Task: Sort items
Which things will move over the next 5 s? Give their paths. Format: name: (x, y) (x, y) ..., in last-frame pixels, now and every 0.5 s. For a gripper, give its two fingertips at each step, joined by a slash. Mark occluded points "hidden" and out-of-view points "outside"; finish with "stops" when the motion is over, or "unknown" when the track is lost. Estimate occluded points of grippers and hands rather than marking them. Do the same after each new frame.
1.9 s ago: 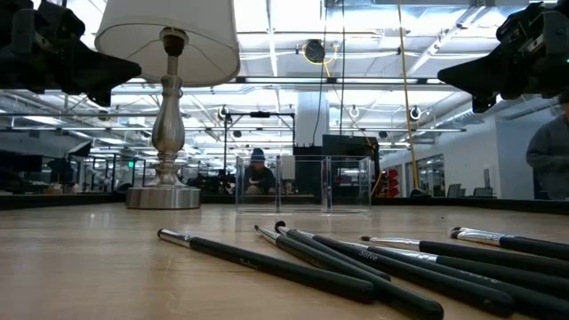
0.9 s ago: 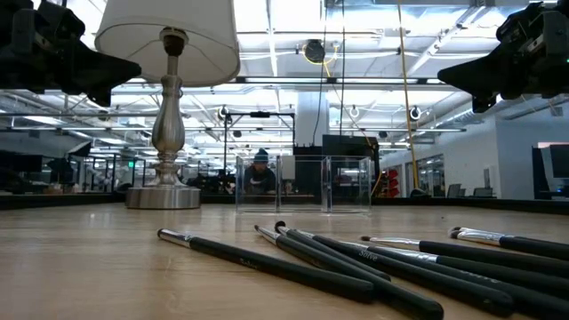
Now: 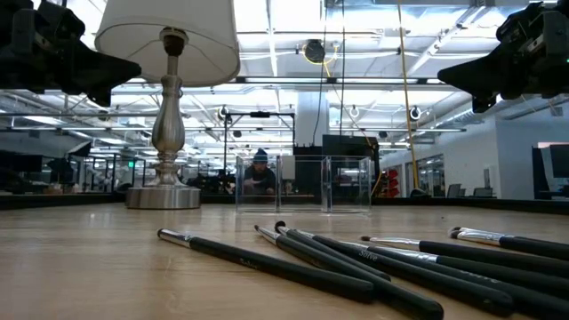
robot's left gripper: (140, 72)/(137, 69) (140, 72)/(137, 69) (140, 72)/(137, 69) (140, 72)/(137, 69) (140, 72)/(137, 69) (140, 72)/(137, 69) (140, 68)/(137, 65) (140, 64)/(138, 61) stops
robot's right gripper: (447, 88)/(447, 88) (447, 88)/(447, 88) (447, 88)/(447, 88) (447, 86)/(447, 86) (447, 88)/(447, 88) (432, 28)/(432, 28) (457, 39)/(457, 39) (468, 117)/(468, 117) (516, 171)/(508, 184) (509, 207)/(518, 221) (501, 204)/(511, 218)

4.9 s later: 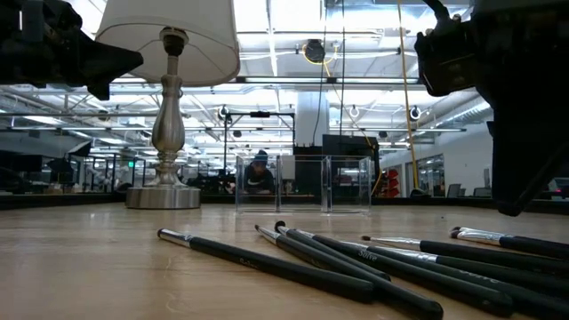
black makeup brush with silver ferrule: (523, 239) (523, 239) (525, 239) (539, 238) (557, 236) (555, 236) (473, 108) (355, 37) (353, 79) (338, 82) (332, 105)
robot's left gripper: (142, 61)/(140, 58) (142, 64)/(140, 61) (142, 64)/(140, 61) (142, 64)/(140, 61) (142, 64)/(140, 61) (142, 64)/(140, 61) (142, 67)/(139, 64) (138, 81)/(136, 77) (146, 72)/(146, 69) (145, 82)/(144, 79) (145, 86)/(144, 83)
robot's right gripper: (497, 204)/(508, 218) (517, 246)/(523, 251) (530, 253)/(534, 252) (537, 257)/(544, 251) (553, 259)/(552, 252) (542, 250)/(542, 249) (401, 83)/(401, 84) outside (349, 39)/(349, 39) (339, 31)/(339, 31) (328, 71)/(328, 71)

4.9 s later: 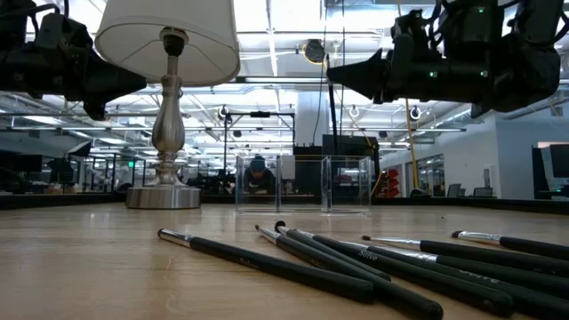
black makeup brush with silver ferrule: (332, 105) (332, 106) (336, 113) (342, 121) (347, 129) (345, 142) (340, 157) (336, 170) (338, 173) stops
robot's right gripper: (329, 70)/(329, 70) (328, 72)/(328, 72) (328, 72)/(328, 72) (343, 75)/(343, 75) (342, 88)/(342, 88) (330, 111)/(330, 111) (331, 122)/(331, 122) (330, 122)/(331, 124) (329, 104)/(330, 106) (352, 48)/(352, 48) (362, 33)/(362, 33)

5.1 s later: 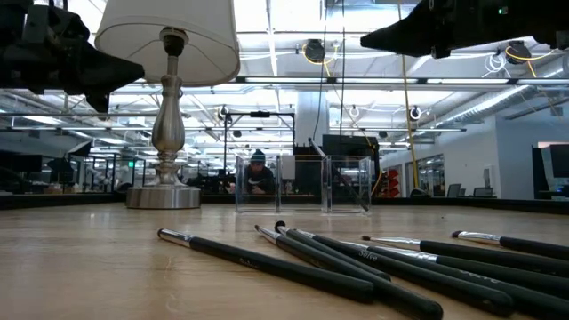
black makeup brush with silver ferrule: (525, 245) (525, 245) (525, 245) (525, 245) (525, 245) (525, 245) (525, 245) (525, 242) (525, 239) (498, 172) (408, 66)
robot's left gripper: (143, 74)/(142, 71) (137, 64)/(135, 61) (131, 47)/(130, 45) (131, 41)/(131, 40) (133, 43)/(130, 40) (134, 48)/(131, 45) (134, 56)/(131, 53) (134, 62)/(131, 59) (133, 68)/(130, 64) stops
robot's right gripper: (362, 34)/(362, 34) (367, 6)/(367, 6) outside (467, 138)/(467, 138) (511, 139)/(512, 140) (505, 197)/(517, 211) (495, 252)/(511, 259) (499, 282)/(507, 278) (499, 280)/(499, 276) (474, 245)/(474, 245) outside

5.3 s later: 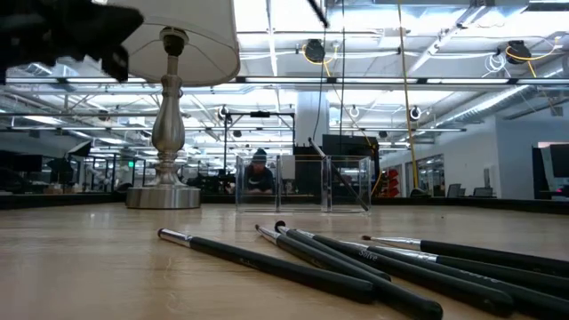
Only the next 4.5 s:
black makeup brush with silver ferrule: (313, 4) (282, 14) (306, 14) (295, 89) (308, 150) (321, 212) (326, 236) (326, 236) (329, 236) (333, 236)
black makeup brush with small brown tip: (473, 253) (473, 253) (473, 253) (475, 240) (477, 246) (479, 252) (480, 254) (480, 254) (480, 250) (480, 244)
robot's left gripper: (144, 20)/(140, 16) (205, 4)/outside outside outside (226, 64)/(209, 50) (218, 65)/(196, 50) (213, 74)/(189, 64) (206, 86)/(182, 79) stops
robot's right gripper: outside outside outside outside (359, 91)/(359, 91) (466, 89)/(466, 89) (422, 192)/(408, 202) (448, 237)/(434, 242) (467, 270)/(455, 260) (515, 316)/(505, 306)

